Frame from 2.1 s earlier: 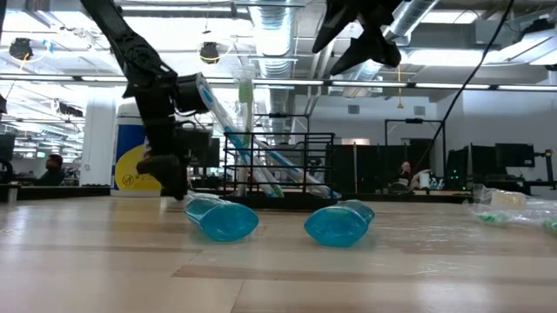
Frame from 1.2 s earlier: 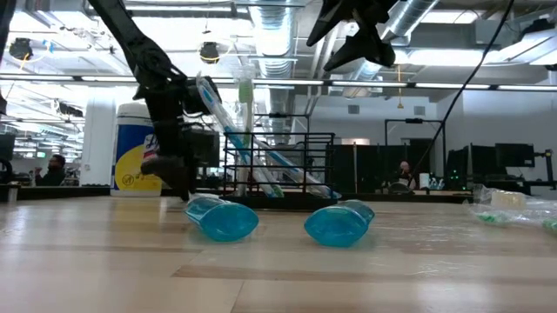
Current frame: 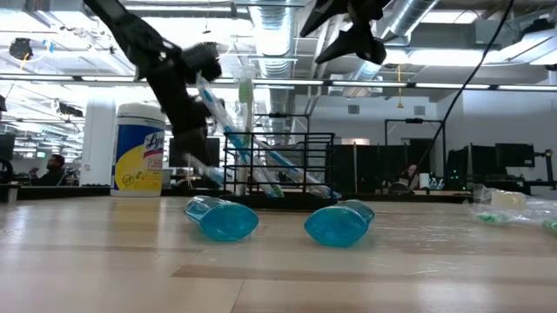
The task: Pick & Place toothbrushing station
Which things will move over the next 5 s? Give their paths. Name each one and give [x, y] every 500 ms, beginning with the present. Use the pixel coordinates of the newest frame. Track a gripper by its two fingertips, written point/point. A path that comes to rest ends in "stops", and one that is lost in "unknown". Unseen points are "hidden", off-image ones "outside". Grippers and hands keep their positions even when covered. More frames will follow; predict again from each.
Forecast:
wrapped light blue toothbrush: [209, 172] [206, 182] [203, 192] [202, 197] [202, 188] [203, 173] [203, 158] [206, 129] [228, 104] [248, 90] [251, 90]
robot's left gripper: [209, 165]/[209, 165] [195, 128]/[195, 128] [192, 172]/[189, 177] [195, 181]/[190, 187] [192, 199]/[186, 204] [203, 201]/[202, 202] [203, 165]/[203, 165] [189, 111]/[189, 111] [215, 79]/[215, 79] [231, 53]/[231, 53] [237, 51]/[237, 51]
robot's right gripper: [301, 36]/[315, 61] [293, 24]/[305, 50] [290, 19]/[302, 47] [292, 19]/[303, 47] [289, 12]/[299, 41] outside/[293, 31] outside/[293, 29] outside/[288, 23] outside/[287, 23] outside/[289, 25] outside/[290, 27]

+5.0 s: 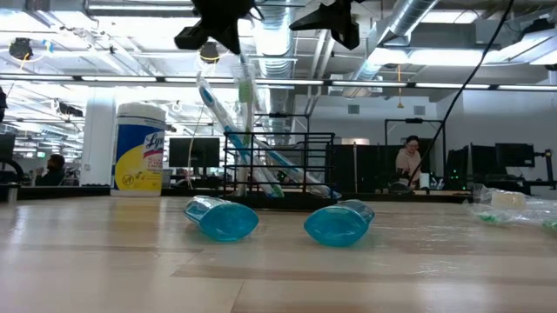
wrapped light blue toothbrush: [251, 90] [244, 108] [241, 121] [245, 140] [247, 151] stops
robot's left gripper: [237, 51]/[237, 51] [234, 72]/[234, 72] [225, 83]/[225, 83] [221, 94]/[220, 95] [241, 62]/[232, 71] [233, 25]/[234, 33] [223, 21]/[228, 21] [186, 69]/[190, 70] [180, 85]/[184, 85] [183, 89]/[187, 90] [184, 89]/[188, 89]
robot's right gripper: outside/[290, 27] outside/[291, 29] outside/[291, 28] outside/[291, 28] outside/[290, 27] [279, 1]/[287, 29] [356, 71]/[374, 85] [494, 123]/[530, 132] [461, 165]/[496, 171] [474, 186]/[503, 187] [477, 186]/[499, 187]

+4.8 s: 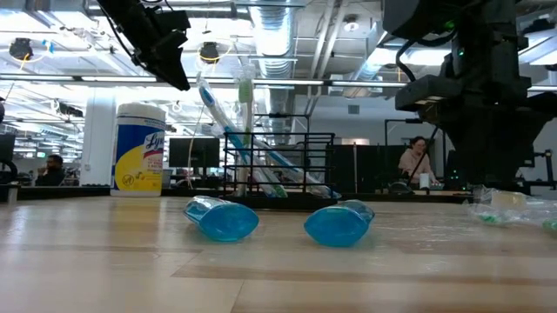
wrapped orange toothbrush: [524, 203] [519, 207] [515, 199] [474, 150] [328, 76] [301, 73] [299, 78] [301, 86] [305, 98] [306, 105] [307, 111]
robot's right gripper: [478, 186]/[502, 187] [455, 213]/[486, 214] [460, 200]/[462, 200] [380, 121]/[380, 121] [310, 41]/[310, 41] [290, 29]/[290, 29] [281, 30]/[281, 30] [283, 41]/[283, 41] [284, 57]/[284, 57] stops

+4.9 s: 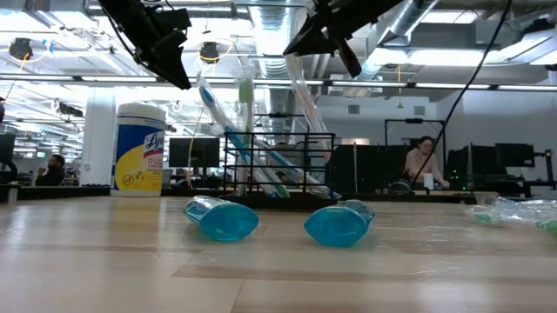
wrapped orange toothbrush: [307, 107] [307, 130] stops
wrapped green toothbrush: [518, 220] [518, 220] [518, 220] [518, 220] [518, 220] [518, 220] [518, 220] [517, 221] [517, 221] [473, 177] [346, 86]
wrapped blue toothbrush: [520, 210] [520, 210] [520, 210] [520, 210] [520, 210] [520, 210] [519, 211] [517, 211] [515, 211] [492, 214] [492, 214]
robot's left gripper: [185, 88]/[189, 88] [185, 88]/[189, 88] [185, 88]/[189, 88] [188, 97]/[191, 98] stops
robot's right gripper: [284, 55]/[284, 55] [280, 42]/[286, 53] outside/[335, 16] [447, 89]/[468, 99] [434, 132]/[464, 146] [461, 175]/[500, 188] [467, 200]/[506, 214] [467, 217]/[499, 227] [464, 221]/[470, 222] [382, 151]/[382, 151] [319, 44]/[319, 44]

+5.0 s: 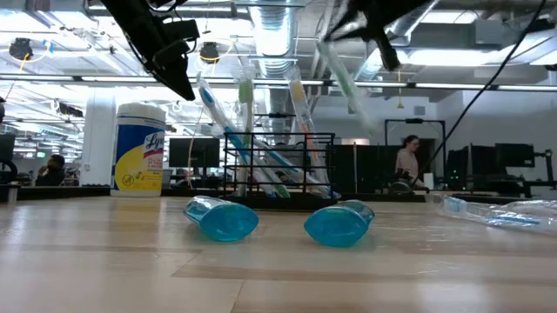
wrapped green toothbrush: [346, 86] [312, 59] [305, 65] [303, 72] [308, 81] [308, 88] [306, 93] [302, 100] [305, 116] [307, 133] [308, 139]
robot's right gripper: [319, 44]/[319, 44] [296, 13]/[296, 13] [281, 15]/[281, 15] [283, 25]/[283, 25] [285, 38]/[285, 38] [286, 40]/[286, 40] [286, 44]/[286, 44] [284, 39]/[287, 50] [282, 25]/[289, 46] [296, 42]/[305, 62] [416, 120]/[443, 134]

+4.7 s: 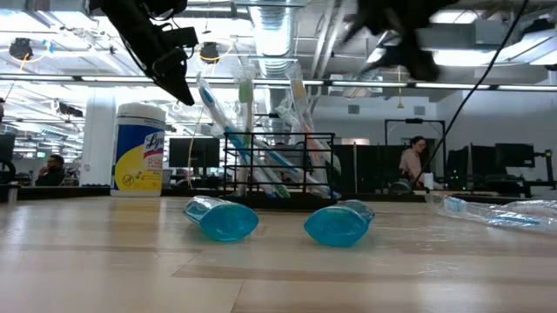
wrapped blue toothbrush: [492, 214] [492, 214] [492, 214] [492, 214] [492, 214] [490, 214] [475, 203] [413, 150] [352, 98] [320, 78] [316, 99]
robot's right gripper: [336, 56]/[351, 79] [403, 139]/[432, 153] [428, 166]/[462, 172] [411, 182]/[443, 187] [432, 178]/[465, 182] [442, 205]/[475, 208] [433, 205]/[435, 206] [348, 92]/[348, 92] [335, 52]/[335, 52] [310, 69]/[310, 69] [315, 75]/[315, 75]

